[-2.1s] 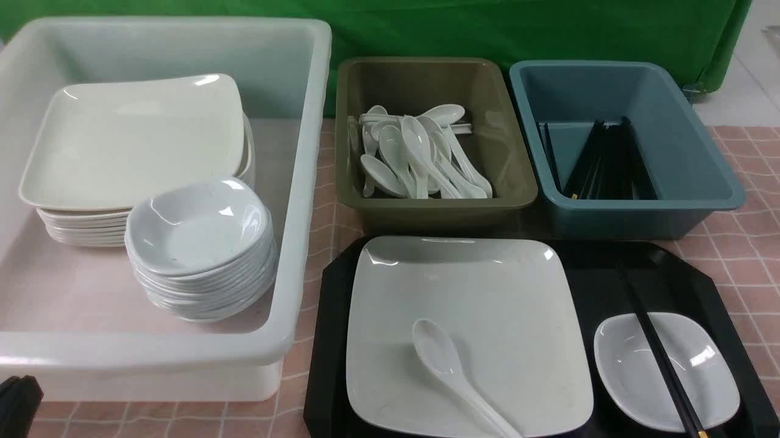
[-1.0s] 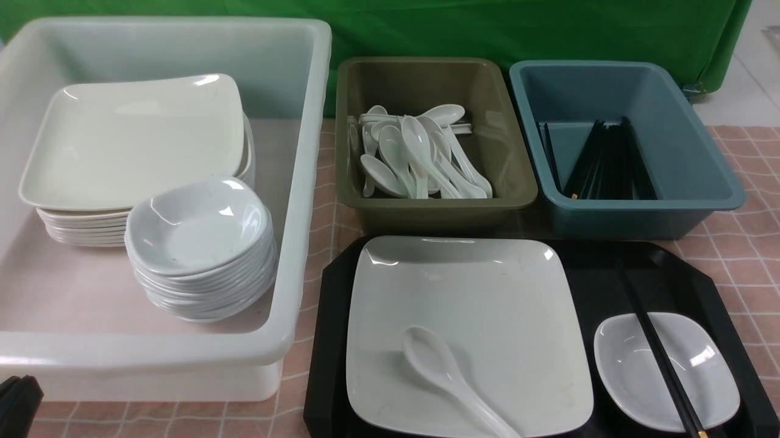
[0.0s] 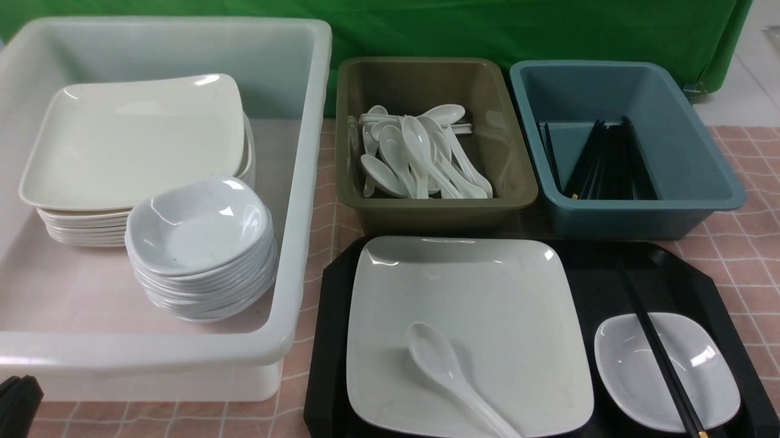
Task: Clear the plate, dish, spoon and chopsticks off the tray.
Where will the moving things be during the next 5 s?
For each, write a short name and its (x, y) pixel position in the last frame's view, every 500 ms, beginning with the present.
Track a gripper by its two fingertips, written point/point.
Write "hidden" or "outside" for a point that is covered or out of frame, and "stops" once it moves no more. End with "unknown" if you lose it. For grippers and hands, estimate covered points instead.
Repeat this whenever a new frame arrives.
black chopsticks: (662, 353) (662, 353) (664, 355) (668, 359) (672, 364) (706, 275) (650, 75) (604, 158) stops
robot's right gripper: outside outside (760, 382)/outside (656, 351)/(693, 338) (667, 364)/(681, 359) (707, 270)/(724, 265) (640, 63)/(656, 60) (609, 107)/(646, 108) (707, 126)/(711, 125) (697, 267)/(701, 265) outside

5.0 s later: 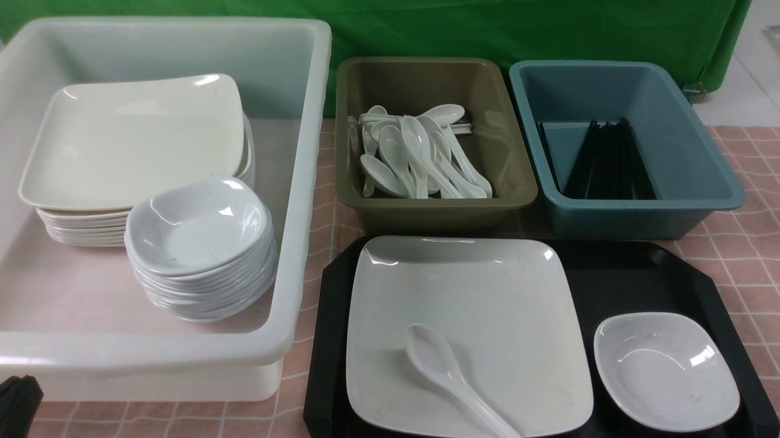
white soup spoon: (456, 378) (456, 378) (456, 378) (458, 382) (460, 386) (453, 376) (443, 362) (451, 363) (448, 368) (440, 377) (448, 346)
robot's left gripper: (24, 392)/(27, 392) outside outside (308, 331)/(311, 330) outside/(477, 437) (451, 424)/(489, 405) (426, 354)/(459, 336) (424, 312)/(453, 307) (426, 350)/(467, 364) (429, 381)/(470, 393) (446, 374)/(455, 377)

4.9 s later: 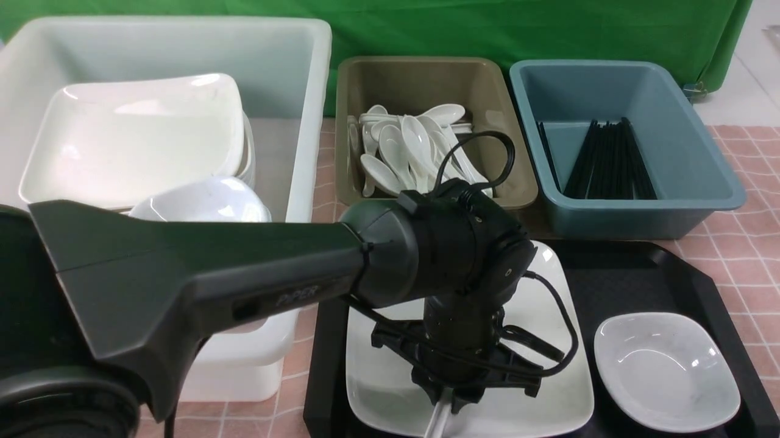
white soup spoon: (448, 389) (448, 170) (439, 118) (434, 155) (444, 158) (444, 158) (444, 158) (444, 158) (444, 158) (444, 158) hidden
robot's left gripper: (447, 397)/(456, 400) (477, 93)/(486, 93) (413, 109)/(426, 108) (407, 68)/(436, 64) outside (337, 268)/(339, 268) (435, 363)/(478, 380) outside (486, 428)/outside (380, 406)/(433, 437) (447, 373)/(489, 392)

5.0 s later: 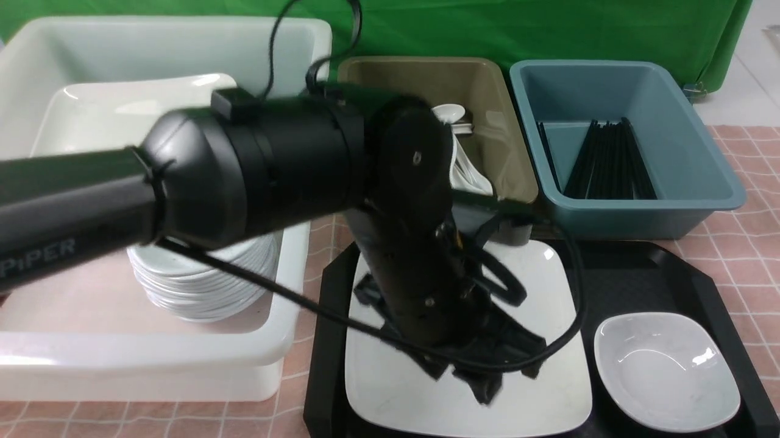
small white dish: (667, 371) (667, 371) (667, 373) (677, 370) (575, 259) (292, 184) (180, 223) (190, 222) stops
robot's left gripper: (447, 373)/(489, 392) (412, 183)/(413, 184) (261, 161)/(262, 161) (263, 161)/(265, 161) (187, 90)/(189, 90) outside outside outside (167, 103)/(169, 102) (178, 101)/(180, 101) (179, 101)/(181, 100)
robot's right gripper: outside (691, 419)/(713, 402) (600, 394)/(633, 361) (610, 371)/(622, 355) (646, 222)/(653, 216) (234, 128)/(240, 120) (177, 199)/(189, 173) (291, 161)/(306, 132) (630, 193)/(633, 190) (630, 362)/(655, 364) (583, 373)/(622, 388)

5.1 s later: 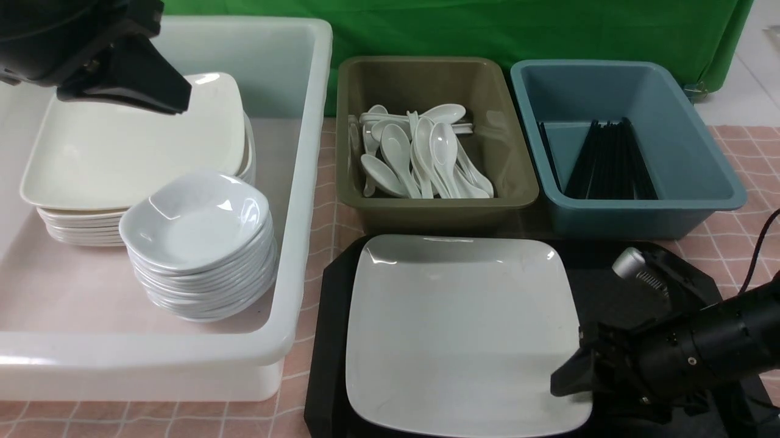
white square plate: (467, 336) (463, 333) (402, 272) (303, 171) (204, 71) (156, 54) (142, 92) (128, 131) (129, 139) (133, 139) (138, 139)
robot's left gripper: (179, 101)/(181, 100) (179, 100)/(181, 100) (179, 100)/(181, 100) (144, 53)/(146, 53) outside outside outside outside outside outside outside
robot's right gripper: (575, 370)/(613, 387) (576, 382)/(587, 389) (617, 339)/(622, 342) (721, 275)/(726, 277) outside/(469, 2) (261, 33)/(266, 35) (253, 80)/(267, 86) (237, 92)/(271, 97) (284, 40)/(310, 41) outside outside

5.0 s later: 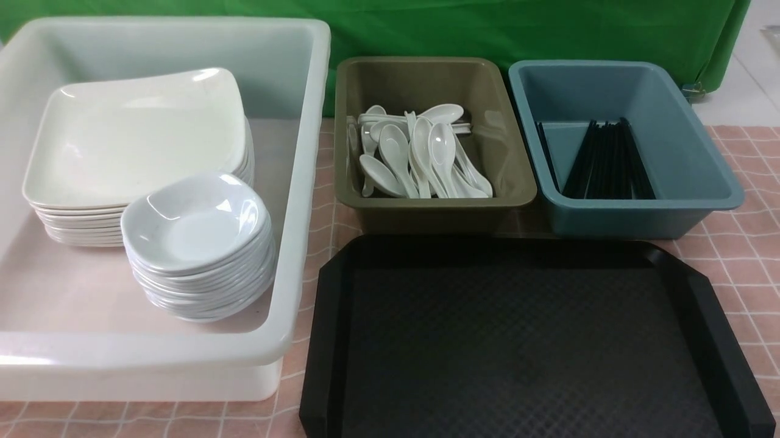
robot's left gripper: outside outside outside outside outside (216, 47)/(218, 48) (140, 310)/(142, 312) (68, 249)/(70, 250) (33, 227)/(36, 228) outside (1, 387)/(4, 387)

